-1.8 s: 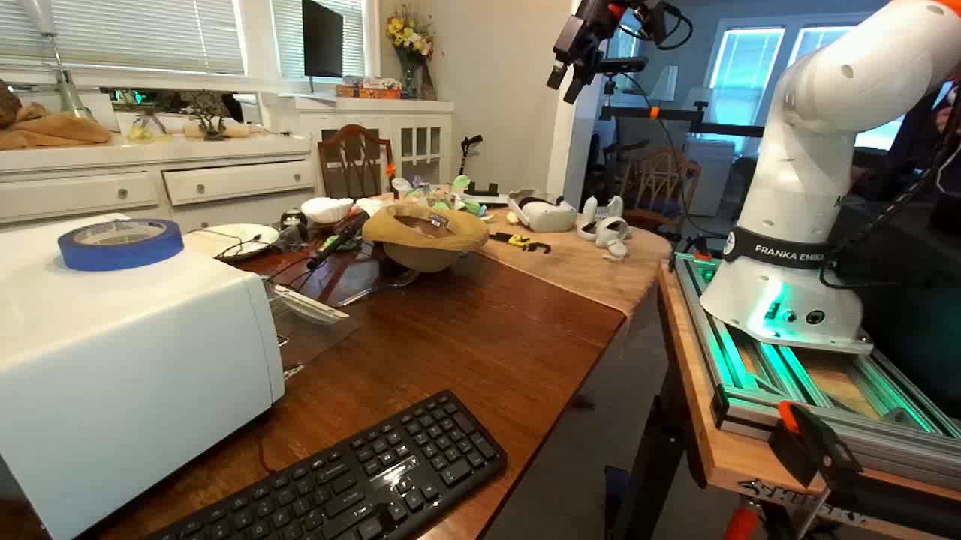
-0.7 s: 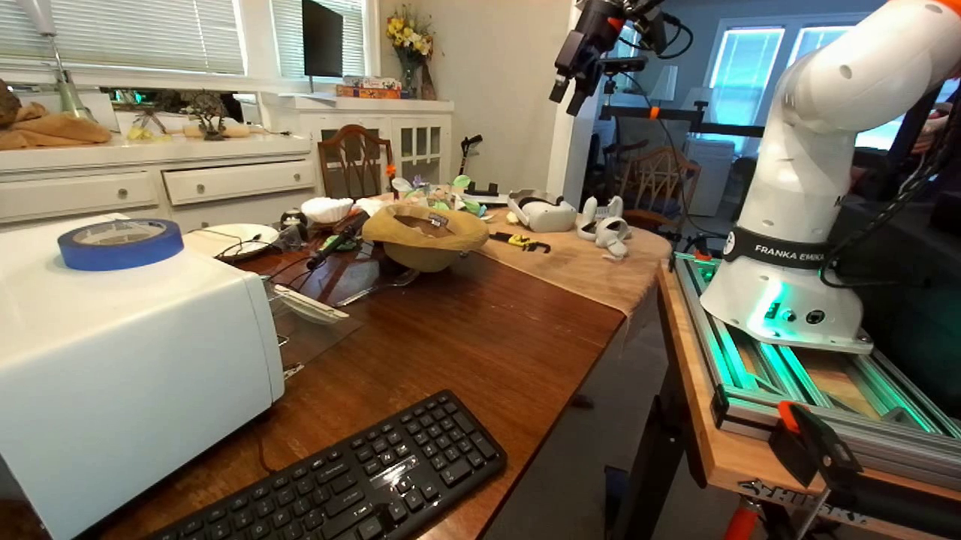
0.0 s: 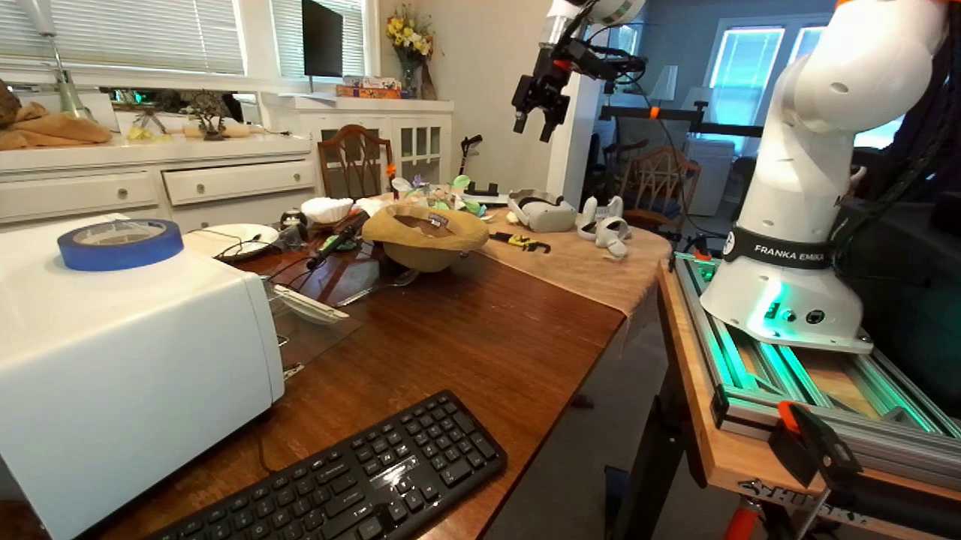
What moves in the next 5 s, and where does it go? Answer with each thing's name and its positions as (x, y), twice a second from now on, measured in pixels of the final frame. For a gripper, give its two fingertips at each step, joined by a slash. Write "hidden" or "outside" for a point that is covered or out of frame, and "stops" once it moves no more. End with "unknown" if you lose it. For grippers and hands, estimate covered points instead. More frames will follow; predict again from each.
straw hat: (425, 237) (425, 237) (425, 237) (425, 237) (425, 237) (424, 238) (424, 239) (427, 238) (462, 237) (497, 235) (521, 240)
gripper: (543, 142)/(519, 134) (511, 167)/(483, 162) (509, 176)/(481, 172) (513, 223)/(482, 219) (496, 241)/(465, 235) (480, 252)/(455, 248) (469, 254)/(461, 252) (465, 251)/(463, 250) (484, 228)/(482, 228) (520, 210)/(519, 209) (535, 212)/(535, 211)

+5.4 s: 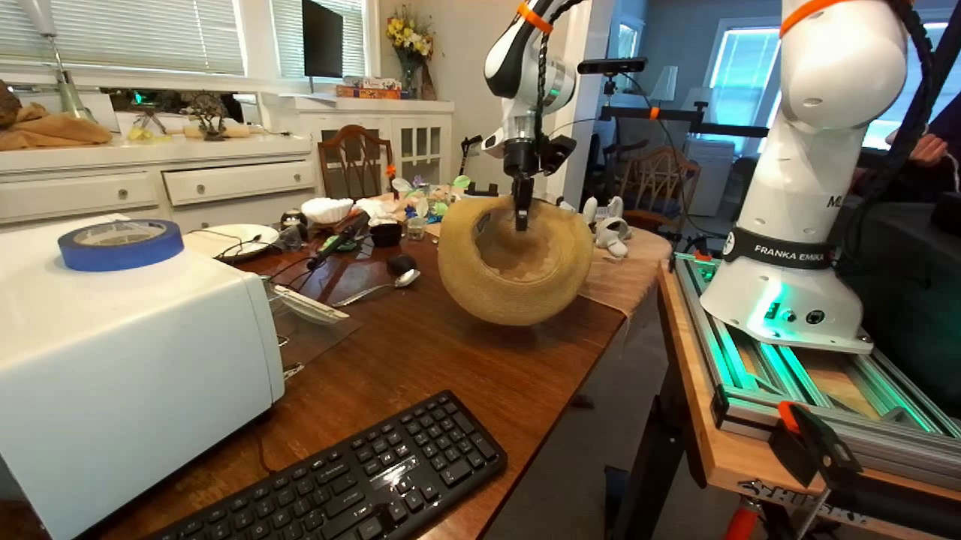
straw hat: (515, 260) (491, 274) (487, 279) (484, 284) stops
gripper: (521, 232)/(522, 231) (498, 248)/(498, 247) (485, 261)/(484, 259) (490, 254)/(485, 244) (477, 219)/(472, 210) (430, 190)/(430, 192) (398, 180)/(390, 185) (395, 177)/(386, 182) (296, 156)/(282, 163) (199, 165)/(186, 174) (164, 188)/(150, 197)

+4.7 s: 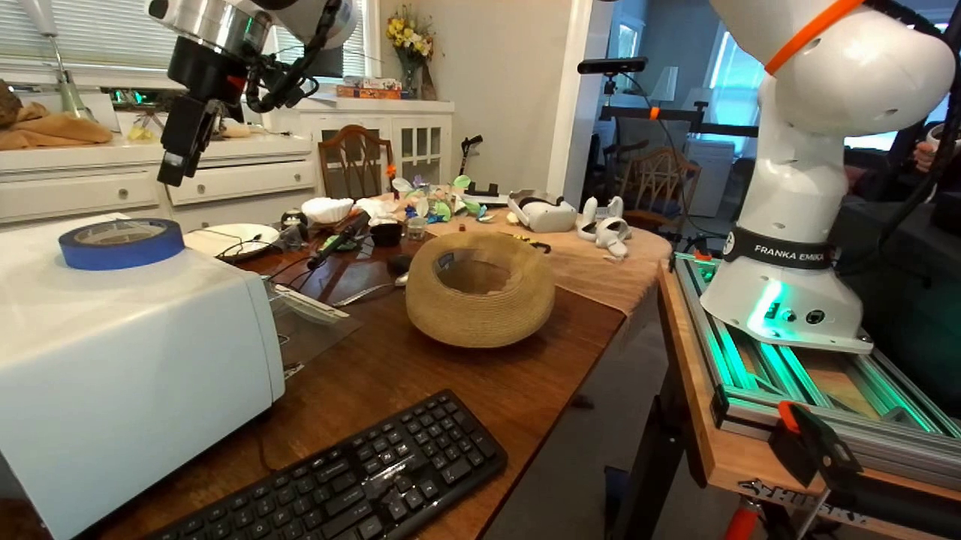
blue tape roll: (122, 243) (122, 243) (123, 243) (132, 243) (132, 243) (132, 243) (135, 243) (152, 222) (237, 151) (286, 137) (314, 166)
gripper: (183, 175)/(170, 184) (157, 194)/(144, 203) (147, 215)/(137, 222) (142, 220)/(139, 222) (144, 218)/(138, 221) (153, 215)/(142, 222) (150, 225)/(146, 228) (160, 212)/(158, 214) (248, 134)/(245, 135) (297, 129)/(294, 130) (320, 157)/(318, 158)

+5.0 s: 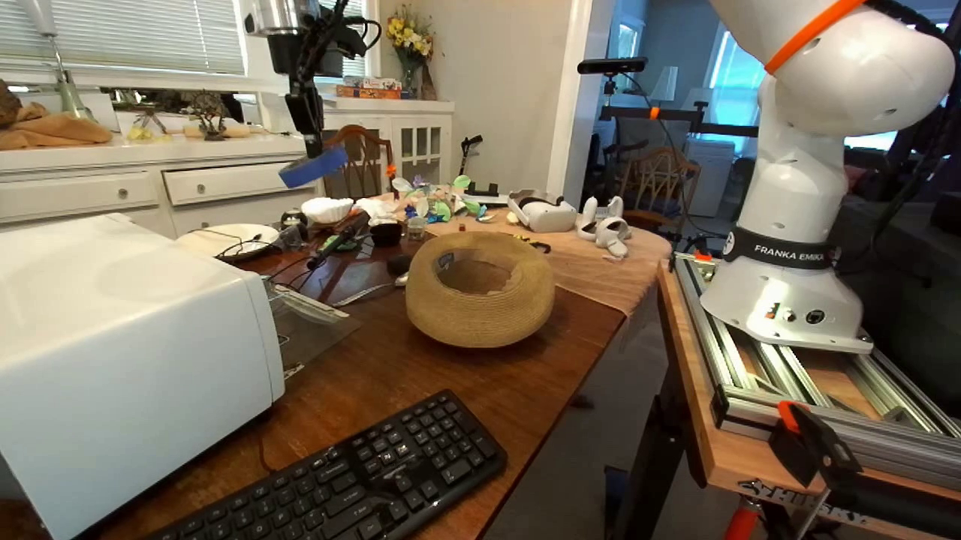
blue tape roll: (314, 166) (387, 216) (462, 232) (512, 224) (491, 226) (481, 238) (470, 256) (474, 274) (473, 282) hidden hidden
gripper: (320, 157)/(318, 158) (391, 208)/(389, 210) (470, 223)/(468, 225) (521, 216)/(518, 218) (498, 216)/(495, 218) (488, 225)/(485, 227) (478, 243)/(475, 246) (480, 260)/(477, 263) (477, 272)/(474, 275) (479, 280)/(473, 286) (469, 244)/(452, 256)

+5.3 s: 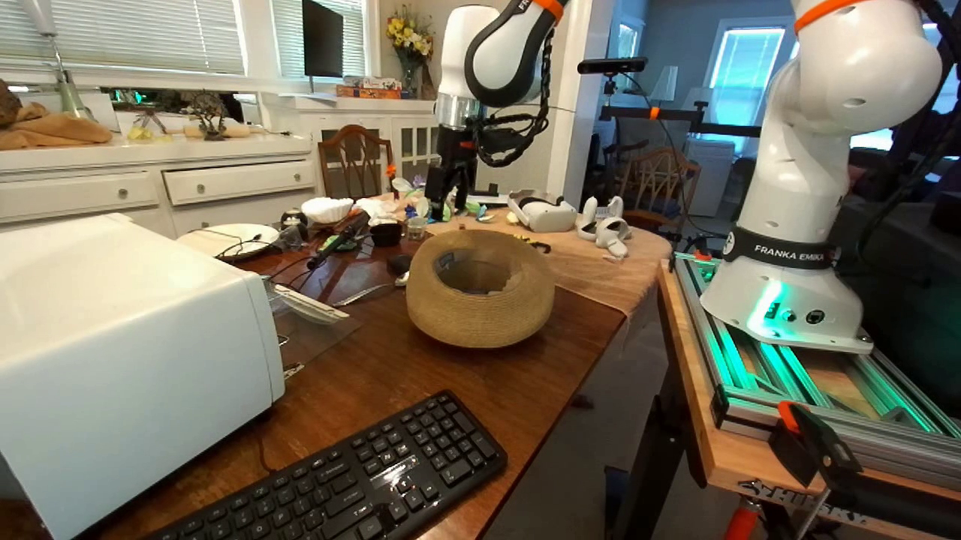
gripper: (458, 210)/(437, 220) (472, 193)/(446, 201) (472, 190)/(442, 195) (467, 178)/(434, 177) (455, 183)/(423, 179) (445, 205)/(415, 200) (445, 202)/(415, 197) (445, 204)/(417, 200) (432, 221)/(405, 216) (442, 220)/(417, 216) (438, 220)/(417, 217)

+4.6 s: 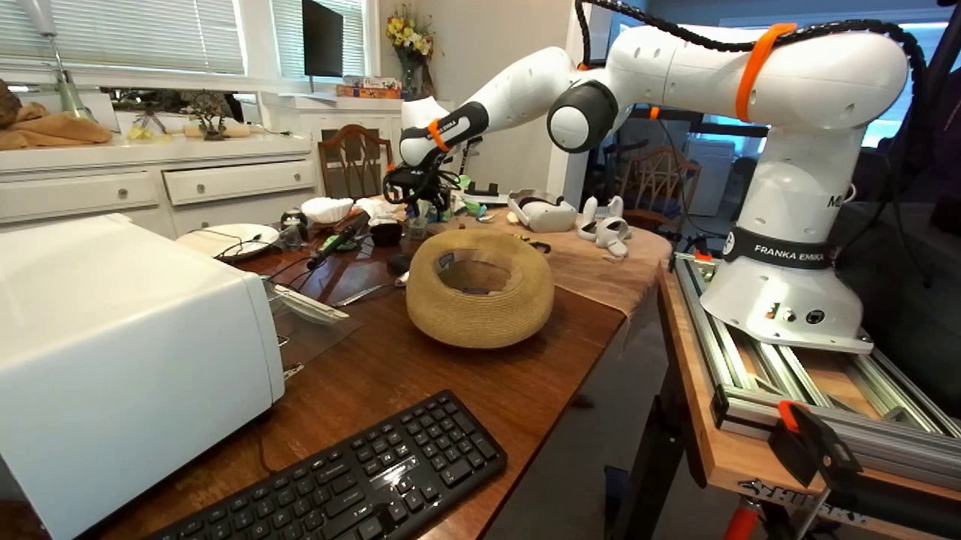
small clear cup: (416, 228) (419, 228) (421, 227) (422, 226) (423, 226) (417, 222) (411, 219) (400, 215) (396, 213) (364, 234) (315, 240)
gripper: (440, 219)/(419, 216) (438, 220)/(414, 216) (433, 218)/(406, 213) (444, 223)/(415, 222) (444, 225)/(417, 225) (439, 230)/(424, 230) (413, 214)/(399, 210) (398, 189)/(384, 184) (397, 190)/(383, 184) (368, 198)/(351, 195) (322, 197)/(302, 197)

